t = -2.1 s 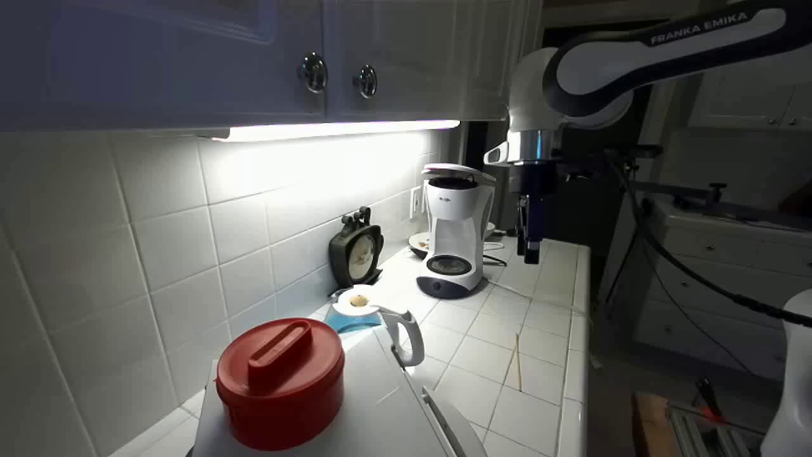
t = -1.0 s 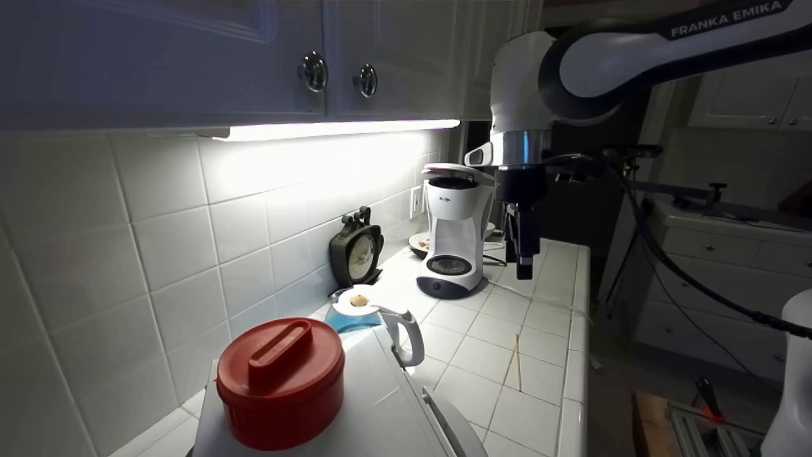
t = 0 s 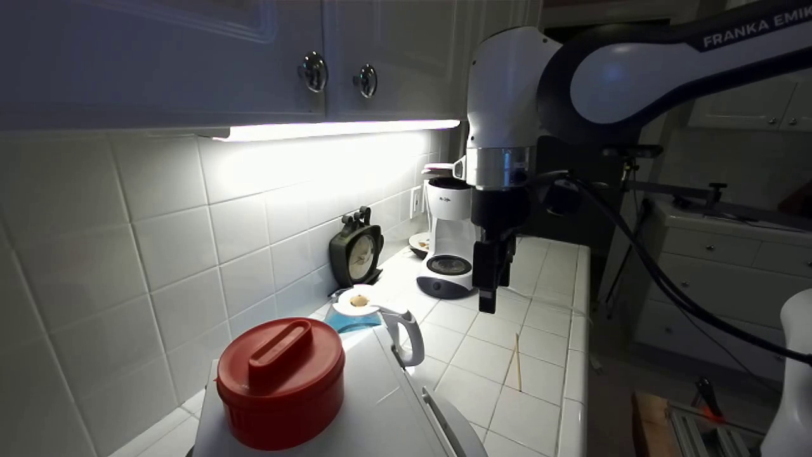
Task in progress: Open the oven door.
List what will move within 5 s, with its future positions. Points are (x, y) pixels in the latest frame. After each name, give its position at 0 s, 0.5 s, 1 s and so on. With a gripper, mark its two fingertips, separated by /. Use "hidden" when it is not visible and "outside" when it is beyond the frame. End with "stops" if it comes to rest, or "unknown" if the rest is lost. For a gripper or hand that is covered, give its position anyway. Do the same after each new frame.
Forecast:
gripper: (502, 284)/(487, 309) (499, 291)/(483, 315) (505, 304)/(480, 328) (505, 323)/(478, 352) (503, 338)/(469, 369) (483, 353)/(444, 383) (470, 350)/(429, 378) (467, 355)/(426, 383) stops

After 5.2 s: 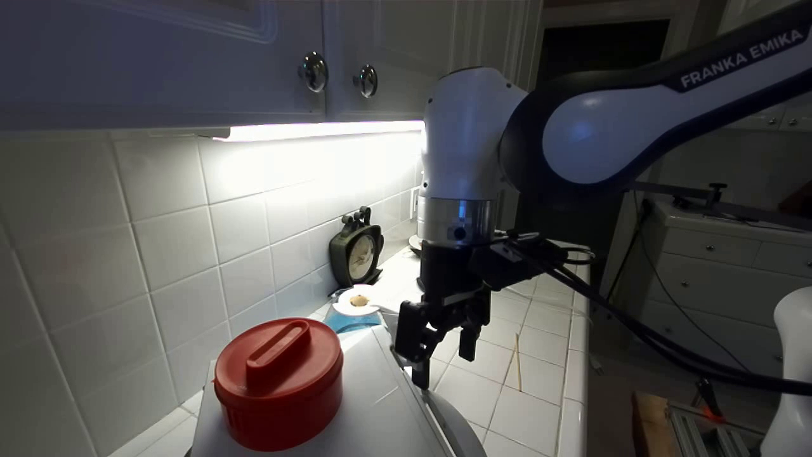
glass oven door with white handle: (449, 429) (449, 429) (451, 429) (454, 429) (461, 429) (467, 429) (475, 430) (479, 432) (482, 434) stops
gripper: (465, 357)/(422, 383) (471, 363)/(423, 386) (469, 368)/(425, 389) (470, 373)/(432, 391) (483, 383)/(449, 403) (497, 391)/(467, 411) (513, 392)/(487, 412) (527, 390)/(503, 413) (535, 393)/(514, 415) (540, 393)/(519, 417) (547, 397)/(528, 422)

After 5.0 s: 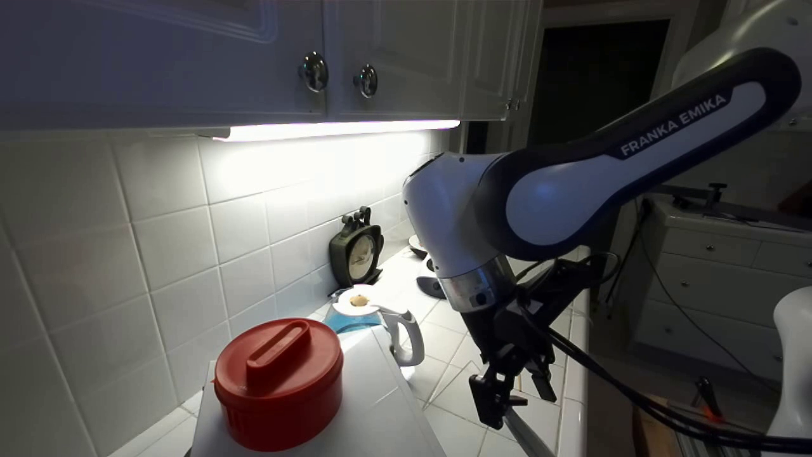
gripper: (547, 397)/(528, 422) (553, 401)/(535, 427) (562, 410)/(546, 436) (568, 398)/(537, 446) (559, 379)/(526, 427) (521, 358)/(485, 397) (506, 334)/(475, 368) (503, 324)/(481, 357) (517, 315)/(498, 349) (530, 311)/(513, 346) (533, 310)/(517, 344)

